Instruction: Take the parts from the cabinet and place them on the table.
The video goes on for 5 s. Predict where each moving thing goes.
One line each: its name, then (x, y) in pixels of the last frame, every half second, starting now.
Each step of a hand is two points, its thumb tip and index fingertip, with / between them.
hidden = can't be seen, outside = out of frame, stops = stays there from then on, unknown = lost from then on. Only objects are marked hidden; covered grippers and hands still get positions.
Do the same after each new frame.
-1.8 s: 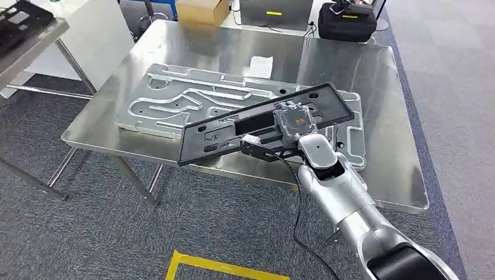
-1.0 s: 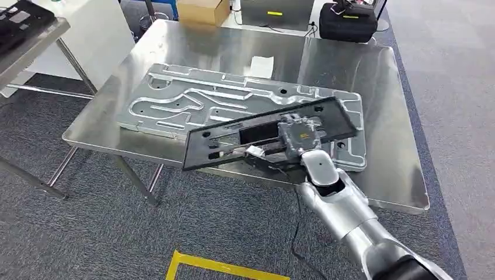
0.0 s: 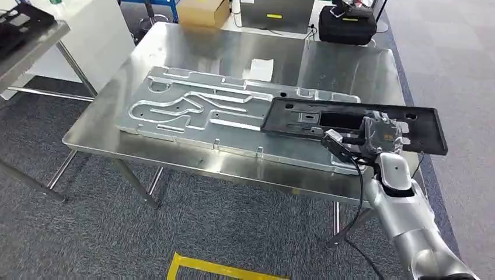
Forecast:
black plastic license plate bracket: (354, 125) (350, 133) (343, 139) (321, 140) (294, 138) (289, 138) (290, 138) (291, 136) (293, 132) (289, 123) (292, 111)
silver five-fingered robot hand: (360, 131)/(367, 114) (358, 141)/(364, 124) (353, 148)/(359, 131) (334, 148)/(338, 132) (309, 144)/(312, 128) (307, 144)/(310, 127) (313, 145)/(316, 126) (322, 146)/(325, 124) (334, 140)/(340, 112) (343, 137)/(351, 105) (341, 143)/(349, 115)

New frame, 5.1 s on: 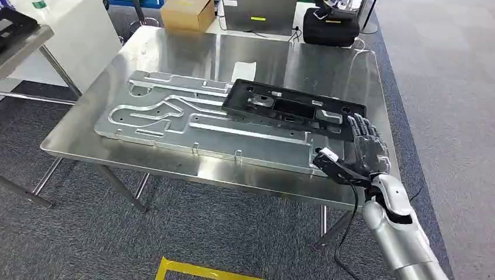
black plastic license plate bracket: (294, 109) (282, 92) (288, 80) (289, 61) (290, 47) (279, 36) (243, 31) (200, 32) (156, 40) (110, 49) (65, 58)
silver five-fingered robot hand: (340, 145)/(349, 117) (315, 206)/(319, 168) (289, 255)/(301, 211) (301, 266)/(312, 229) (303, 269)/(321, 238) (308, 270)/(329, 242) (310, 279)/(329, 246) (313, 279)/(333, 248) (313, 279)/(332, 249) stops

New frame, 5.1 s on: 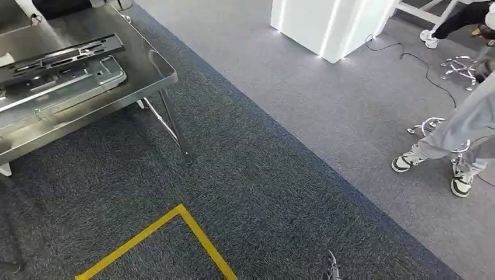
black plastic license plate bracket: (56, 60) (12, 81) hidden hidden hidden hidden hidden hidden hidden hidden hidden
silver five-fingered robot hand: (312, 279)/(329, 251) (312, 279)/(331, 249) (311, 279)/(329, 250) (314, 279)/(333, 253) (313, 279)/(331, 253) (315, 279)/(333, 255) (312, 279)/(331, 254) (319, 279)/(337, 263) outside outside outside

